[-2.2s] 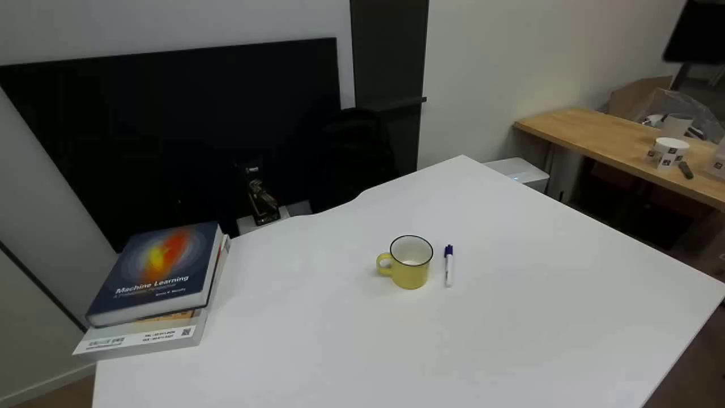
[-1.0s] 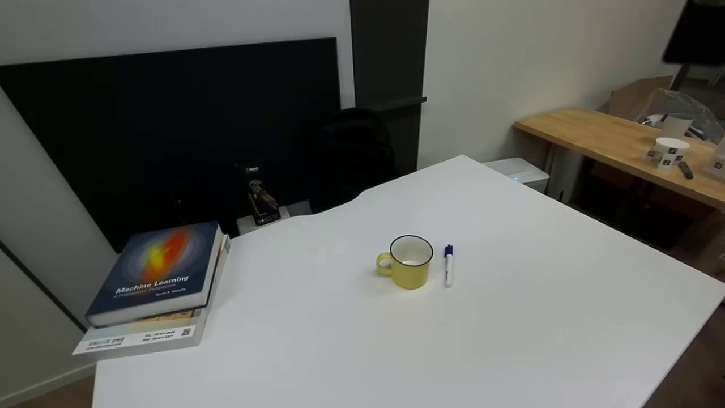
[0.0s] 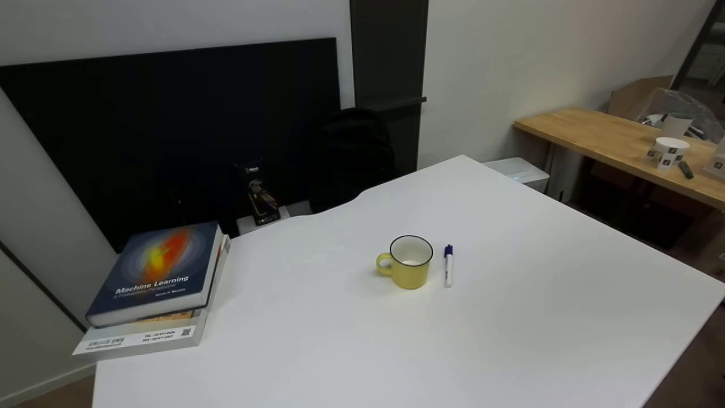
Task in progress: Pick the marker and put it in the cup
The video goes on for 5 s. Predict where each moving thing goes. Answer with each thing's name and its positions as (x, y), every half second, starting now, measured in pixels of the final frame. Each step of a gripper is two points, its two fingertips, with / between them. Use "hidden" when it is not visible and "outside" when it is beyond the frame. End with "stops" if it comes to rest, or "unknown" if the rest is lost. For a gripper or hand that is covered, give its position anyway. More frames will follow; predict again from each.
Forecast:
gripper: outside outside/(700, 140) (699, 154)/(633, 141) (629, 129)/(572, 118) (587, 117)/(534, 108) (543, 139)/(496, 131) (506, 169)/(464, 162) (500, 171)/(459, 163) (503, 176)/(462, 168) (518, 224)/(478, 218) (499, 248)/(463, 242)

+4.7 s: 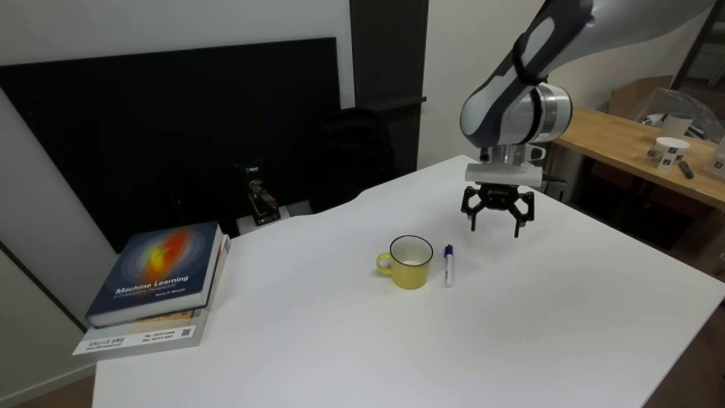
white marker with blue cap: (449, 265) (449, 265) (455, 260) (456, 260) (457, 261) (457, 261) (457, 260) (461, 259) (466, 257) (462, 247) (450, 227)
gripper: (515, 235)/(476, 230) (491, 251)/(455, 246) (471, 250)/(437, 246) (471, 249)/(436, 247) (479, 246)/(445, 250) (469, 246)/(438, 254) (460, 247)/(433, 258) (453, 249)/(433, 256) (455, 250)/(448, 253) (466, 240)/(459, 241) (452, 220)/(444, 222)

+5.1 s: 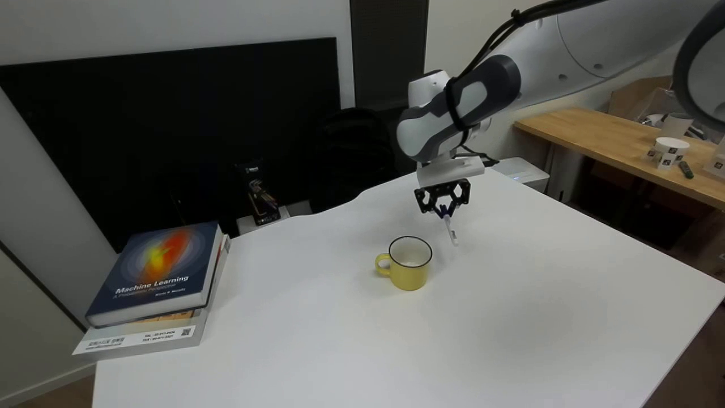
white marker with blue cap: (449, 224) (426, 217) (403, 210) (383, 203) (397, 205) (413, 210) (419, 218) (418, 227) (417, 234) (416, 241) (411, 248)
gripper: (450, 217)/(442, 219) (432, 195)/(423, 197) (397, 186)/(389, 187) (385, 189)/(376, 189) (398, 187)/(389, 187) (415, 189)/(406, 190) (422, 201)/(412, 201) (419, 209)/(410, 209) (420, 214)/(411, 214) (421, 227)/(412, 226) (425, 234)/(416, 234)

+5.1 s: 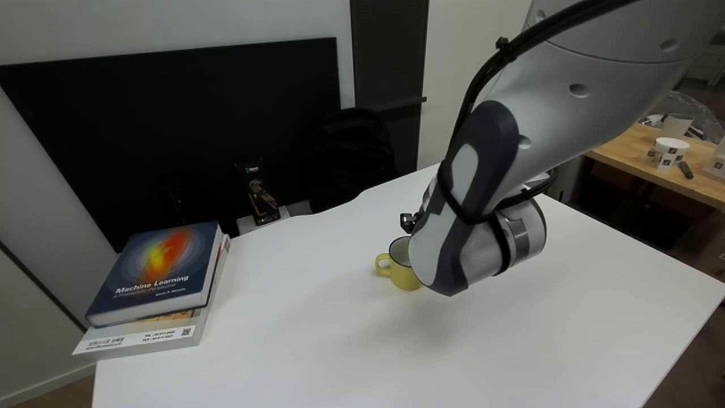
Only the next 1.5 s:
gripper: (427, 235)/(416, 234) (442, 233)/(412, 232) (442, 217)/(404, 218) (460, 213)/(421, 222)

